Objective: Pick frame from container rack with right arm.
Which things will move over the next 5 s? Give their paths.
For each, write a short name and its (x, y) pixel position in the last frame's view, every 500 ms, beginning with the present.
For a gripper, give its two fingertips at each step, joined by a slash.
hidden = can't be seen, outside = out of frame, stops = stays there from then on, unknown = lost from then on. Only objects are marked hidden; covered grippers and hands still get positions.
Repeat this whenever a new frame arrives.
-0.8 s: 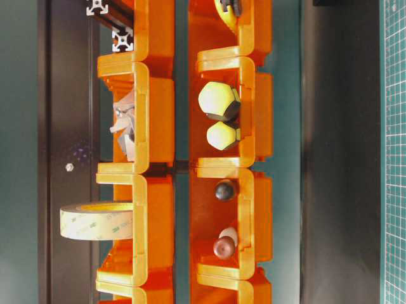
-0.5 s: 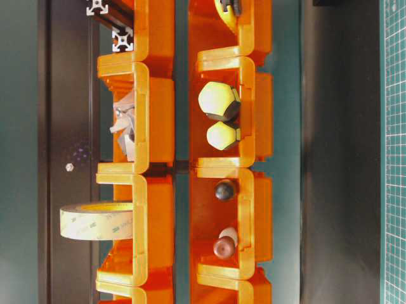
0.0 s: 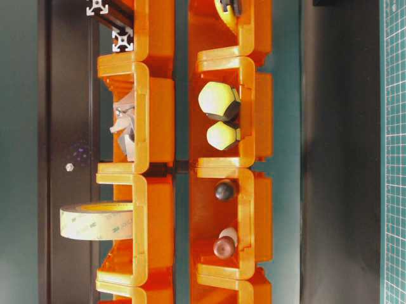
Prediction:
long black aluminium extrusion: (118, 18) (118, 18) (118, 18) (118, 18) (118, 18) (118, 18) (118, 18) (118, 18) (115, 11) (109, 3) (112, 8)
black robot gripper: outside outside outside outside outside outside (153, 18)/(93, 18) (162, 32)/(112, 33) (153, 32)/(118, 34) outside outside

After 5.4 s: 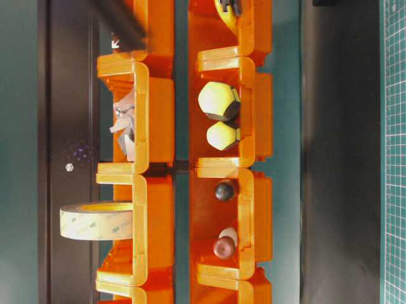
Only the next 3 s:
long black aluminium extrusion: (114, 11) (278, 44) (359, 123) (390, 105) hidden hidden hidden
black robot gripper: outside outside (374, 112)/(339, 133) (395, 93)/(373, 116) (405, 70)/(400, 93) (405, 47)/(405, 69) (405, 23)/(405, 42)

